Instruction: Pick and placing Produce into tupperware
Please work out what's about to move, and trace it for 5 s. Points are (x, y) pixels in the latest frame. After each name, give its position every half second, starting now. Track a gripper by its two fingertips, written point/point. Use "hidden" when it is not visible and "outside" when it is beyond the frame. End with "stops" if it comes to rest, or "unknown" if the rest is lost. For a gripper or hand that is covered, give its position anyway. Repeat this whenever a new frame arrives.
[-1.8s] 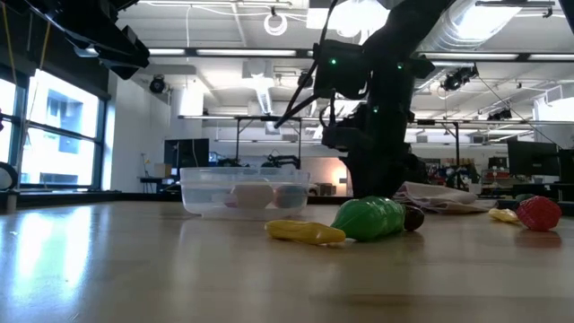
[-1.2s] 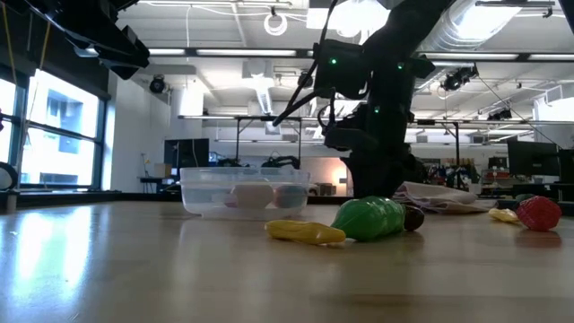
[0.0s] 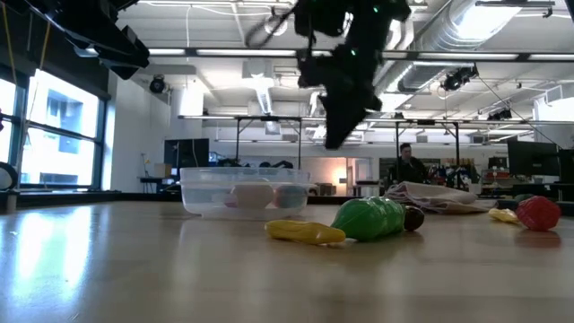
robot's right gripper: (326, 147)/(329, 147) (264, 134)/(267, 137) (253, 174)/(255, 176) (254, 184)/(256, 186) (252, 183)/(255, 185) (288, 157)/(291, 159) (367, 170)/(373, 168) (385, 174)/(396, 174) (382, 174)/(398, 175) (374, 172)/(398, 173) (376, 178)/(400, 179)

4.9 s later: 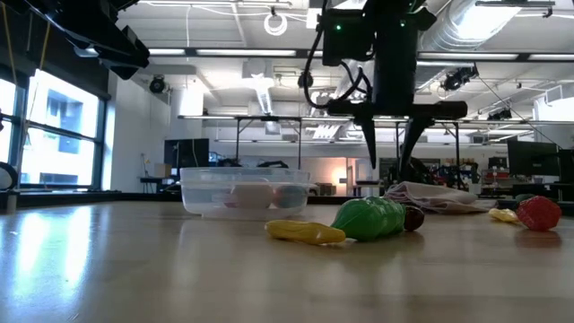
small dark toy fruit: hidden hidden hidden hidden hidden hidden (305, 124) (265, 114) (249, 162) hidden hidden
robot's right gripper: (374, 172)/(399, 174) (382, 199)/(407, 198) (383, 218)/(407, 216) (383, 218)/(401, 217) (384, 218)/(395, 218) (383, 216)/(393, 215) (314, 147)/(323, 149) (255, 105)/(263, 109) (235, 175)/(242, 179) (243, 185)/(250, 187) (246, 186)/(253, 188)

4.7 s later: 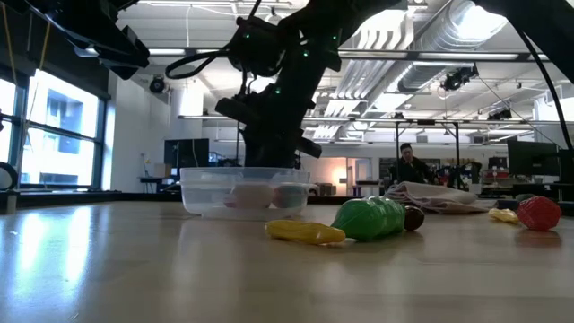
robot's right gripper: (245, 186)/(252, 188) (246, 186)/(253, 188) (243, 185)/(256, 189) (283, 139)/(297, 139) (340, 105)/(357, 104) (451, 118)/(474, 120) (504, 170)/(533, 170) (485, 203)/(526, 205) (480, 215)/(514, 218) (483, 228)/(517, 229) (490, 225)/(525, 225)

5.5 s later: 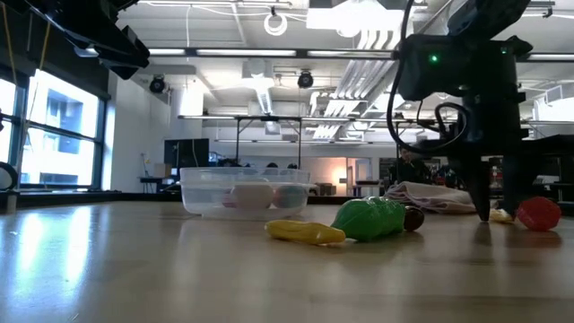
pale yellow toy vegetable: (502, 215) (497, 215) (476, 205) (381, 124) (299, 105) (253, 156) hidden hidden hidden hidden hidden
robot's right gripper: (487, 224)/(509, 225) (491, 224)/(498, 224) (488, 221)/(490, 221) (371, 134)/(372, 134) (274, 75)/(276, 76) (246, 162)/(247, 162) (242, 180)/(243, 181) (242, 187)/(248, 188) (243, 174)/(250, 175) (290, 121)/(296, 122) (264, 76)/(274, 82)

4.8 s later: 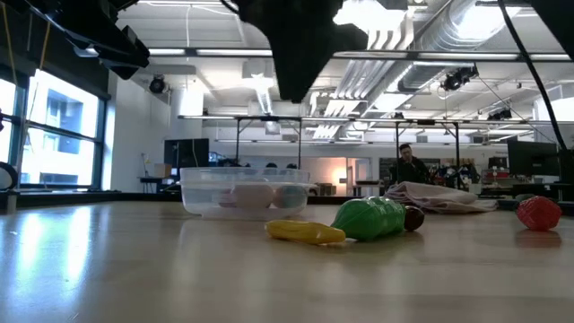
long yellow toy vegetable: (305, 232) (305, 232) (305, 232) (305, 232) (305, 232) (305, 232) (305, 232) (305, 232) (307, 232) (278, 184) (250, 136)
robot's right gripper: (287, 100)/(296, 103) (262, 66)/(274, 73) (255, 155)/(286, 163) (262, 192)/(297, 195) (271, 228)/(305, 224) (272, 249)/(306, 243) (284, 249)/(303, 245) (295, 249)/(303, 247) (297, 242)/(301, 241) (268, 99)/(271, 100) (226, 96)/(228, 97)

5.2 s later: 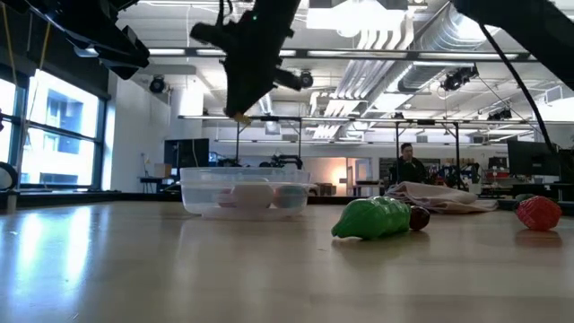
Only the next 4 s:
long yellow toy vegetable: (239, 117) (245, 170) (243, 178) hidden hidden hidden hidden hidden hidden
robot's right gripper: (231, 118)/(233, 119) (238, 170)/(240, 170) (236, 175)/(238, 176) (236, 188)/(238, 188) (235, 188)/(237, 188) (233, 188)/(239, 189) (239, 170)/(249, 171) (302, 123)/(315, 123) (317, 104)/(335, 106)

